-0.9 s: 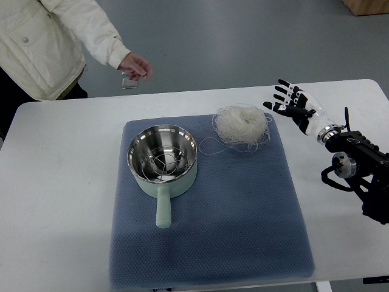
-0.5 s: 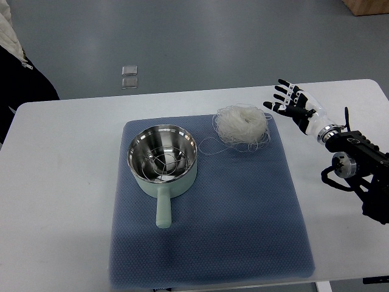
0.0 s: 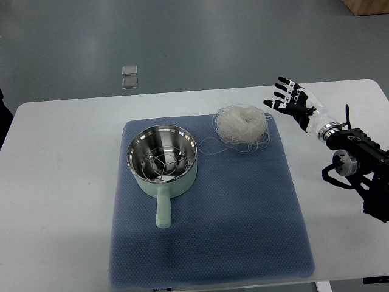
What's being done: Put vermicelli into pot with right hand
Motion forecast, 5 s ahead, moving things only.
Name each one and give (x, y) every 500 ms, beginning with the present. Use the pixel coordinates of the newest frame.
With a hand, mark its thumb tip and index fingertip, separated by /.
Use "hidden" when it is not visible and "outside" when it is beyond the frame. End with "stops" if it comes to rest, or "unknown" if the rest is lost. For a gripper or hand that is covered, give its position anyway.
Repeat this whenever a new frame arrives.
white vermicelli bundle: (242, 126) (242, 126) (242, 126) (242, 126) (242, 128) (242, 120) (228, 94) (183, 94) (166, 120) (161, 155) (163, 155)
black and white robot hand: (264, 102)/(279, 78) (266, 95)/(279, 67) (249, 109)/(244, 68) (254, 135)/(228, 102) (253, 143)/(228, 111) (248, 134)/(230, 108) (228, 99)/(220, 79) (184, 101)/(173, 74) (169, 127)/(150, 99) (190, 136)/(158, 97) (228, 112)/(219, 82)

